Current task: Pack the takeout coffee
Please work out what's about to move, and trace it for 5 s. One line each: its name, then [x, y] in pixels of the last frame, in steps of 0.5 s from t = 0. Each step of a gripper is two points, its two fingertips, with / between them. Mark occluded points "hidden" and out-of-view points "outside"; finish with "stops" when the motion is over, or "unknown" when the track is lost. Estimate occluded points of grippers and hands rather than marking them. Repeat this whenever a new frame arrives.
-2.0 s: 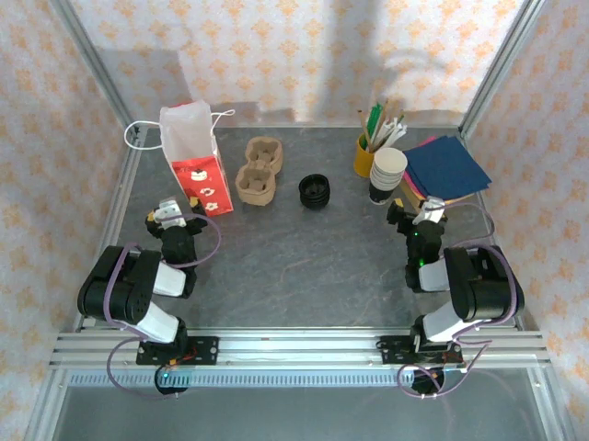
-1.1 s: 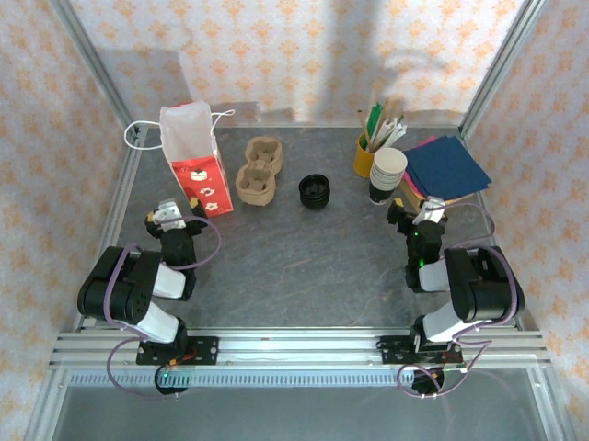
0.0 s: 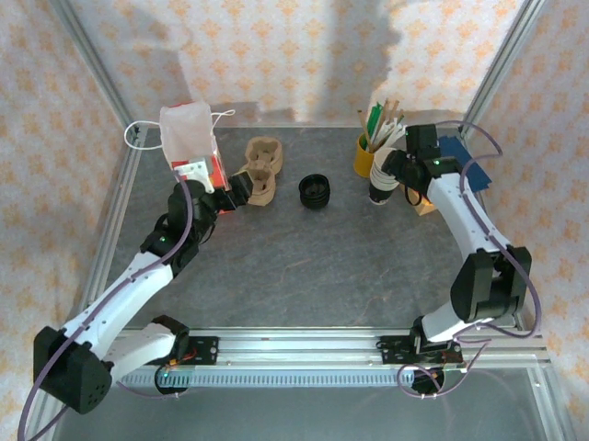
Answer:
black and white paper cup: [388, 168] [387, 168] [385, 167] [384, 167] [386, 148] [376, 148] [348, 181] [320, 215] [306, 232] stops
robot's left gripper: [212, 179]/[243, 173] [221, 178]/[252, 174] [222, 179]/[253, 175] [222, 179]/[253, 175] [222, 179]/[253, 175] [221, 178]/[252, 174] [221, 178]/[251, 174] [222, 180]/[252, 175] stops
robot's right gripper: [391, 165]/[409, 175] [395, 163]/[407, 168] [398, 162]/[403, 164] [401, 163]/[401, 163] [411, 140]/[411, 140] [383, 144]/[383, 144] [336, 215]/[336, 215] [326, 220]/[326, 220] [324, 226]/[324, 226] [311, 200]/[325, 202] [328, 168]/[341, 170]

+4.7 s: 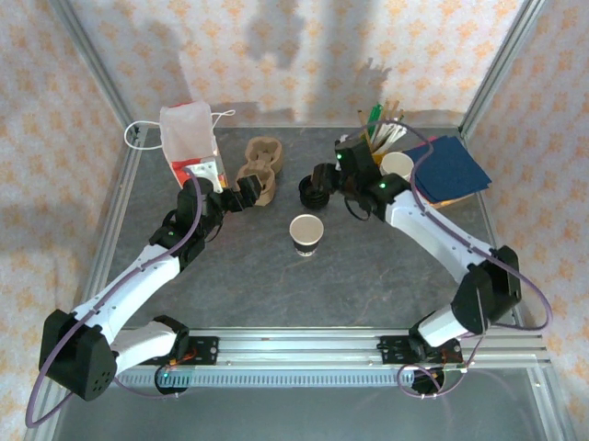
black plastic lid: [314, 187] [314, 187] [312, 188] [310, 188] [310, 187] [310, 185] [311, 182] [312, 183] [324, 186] [339, 189] [340, 190]
robot's left gripper: [224, 182]/[254, 177] [227, 178]/[257, 173] [228, 180]/[257, 175] [228, 184]/[258, 179] [228, 184]/[258, 179] [229, 186]/[259, 180] [258, 171]/[283, 165] [286, 178]/[302, 172] stops
robot's right gripper: [318, 175]/[332, 177] [327, 168]/[338, 168] [321, 179]/[330, 180] [320, 182]/[325, 183] [321, 183]/[326, 183] [325, 186]/[325, 186] [325, 184]/[325, 184] [324, 183]/[324, 183] [328, 181]/[328, 181] [335, 176]/[340, 177] [347, 189]/[357, 192]

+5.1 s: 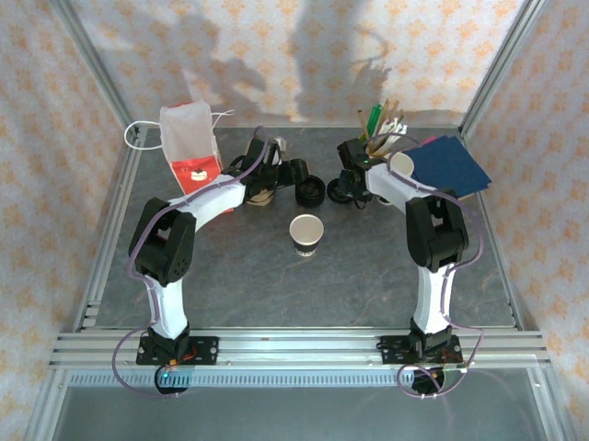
black plastic lid: [341, 190] [341, 190] [341, 190] [341, 191] [332, 164] [324, 166] [312, 160] [293, 167] [286, 186] stops
robot's left gripper: [290, 176]/[305, 170] [289, 175]/[305, 170] [289, 175]/[305, 170] [288, 173]/[305, 168] [298, 156]/[316, 151] [310, 168]/[321, 163] [308, 163]/[311, 161] [283, 170]/[285, 167] [277, 195]/[281, 192] stops
robot's right gripper: [347, 190]/[358, 193] [347, 192]/[359, 196] [350, 196]/[357, 199] [354, 196]/[355, 196] [347, 169]/[347, 169] [336, 171]/[336, 171] [338, 152]/[353, 154] [320, 176]/[332, 162] [304, 205]/[308, 188] [300, 206]/[301, 192] [300, 206]/[300, 193]

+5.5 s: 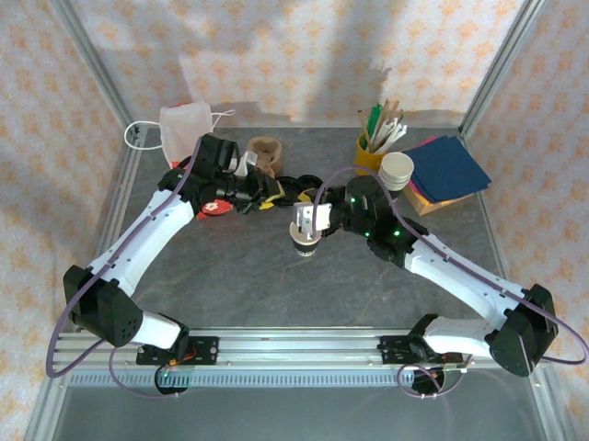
black plastic lid: [286, 191] [285, 191] [292, 179] [305, 198] [312, 227] [307, 227] stops
robot's left gripper: [279, 198]/[283, 194] [273, 199]/[284, 186] [231, 180]/[244, 163] [241, 198]/[256, 184] [250, 200]/[264, 188] [249, 199]/[264, 187] [249, 200]/[264, 188] [257, 212]/[280, 201] [276, 230]/[295, 224] [282, 233]/[298, 228] [285, 232]/[297, 228]
robot's right gripper: [300, 203]/[300, 197] [299, 202]/[300, 202] [299, 199]/[299, 199] [318, 199]/[318, 199] [321, 226]/[321, 226] [320, 226]/[323, 230] [320, 230]/[324, 233] [324, 220]/[332, 225] [322, 219]/[330, 223] [317, 223]/[325, 227] [316, 224]/[324, 228]

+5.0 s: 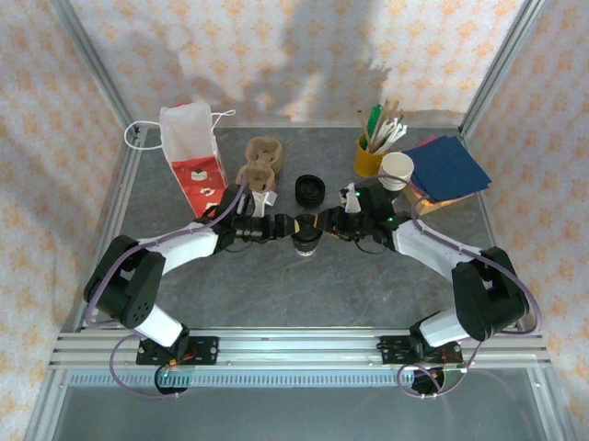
black and white paper cup: [306, 234] [306, 234] [306, 234] [305, 232] [304, 232] [304, 232] [304, 232] [304, 232] [304, 231] [321, 229] [342, 228]
black plastic lid: [306, 227] [306, 226] [306, 226] [305, 225] [304, 224] [304, 224] [304, 224] [304, 224] [304, 223] [321, 222] [343, 220]
robot's left gripper: [284, 233]/[297, 229] [287, 231]/[297, 229] [287, 229]/[298, 228] [284, 223]/[297, 221] [278, 215]/[293, 212] [226, 184]/[243, 176] [225, 190]/[240, 182] [224, 193]/[240, 185] stops
robot's right gripper: [316, 224]/[324, 228] [316, 224]/[324, 228] [317, 223]/[325, 228] [318, 220]/[330, 225] [315, 213]/[329, 218] [296, 213]/[318, 212] [293, 223]/[321, 218] [293, 225]/[320, 221] [294, 224]/[318, 220] [293, 223]/[317, 218] [309, 222]/[333, 218]

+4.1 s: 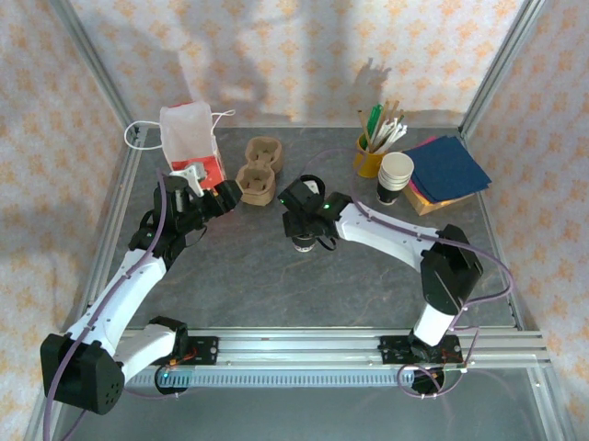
black and white paper cup: [304, 231] [325, 229] [347, 228] [381, 225] [410, 222] [418, 219] stops
black plastic lid: [304, 223] [326, 222] [347, 220] [382, 218] [413, 214] [422, 211] stops
robot's left gripper: [223, 195]/[239, 186] [223, 195]/[239, 186] [224, 195]/[240, 187] [223, 195]/[238, 186] [223, 195]/[238, 186] [223, 195]/[238, 186] [222, 195]/[238, 186] [221, 187]/[236, 179] [241, 183]/[257, 176] [246, 196]/[260, 183] [246, 198]/[256, 187]
robot's right gripper: [293, 224]/[317, 220] [293, 223]/[317, 218] [322, 221]/[346, 218] [378, 216]/[403, 221] [409, 210]/[432, 219] [416, 205]/[440, 215] [415, 199]/[443, 212] [420, 174]/[451, 189] [388, 166]/[413, 180] [347, 175]/[365, 185] [342, 168]/[361, 174]

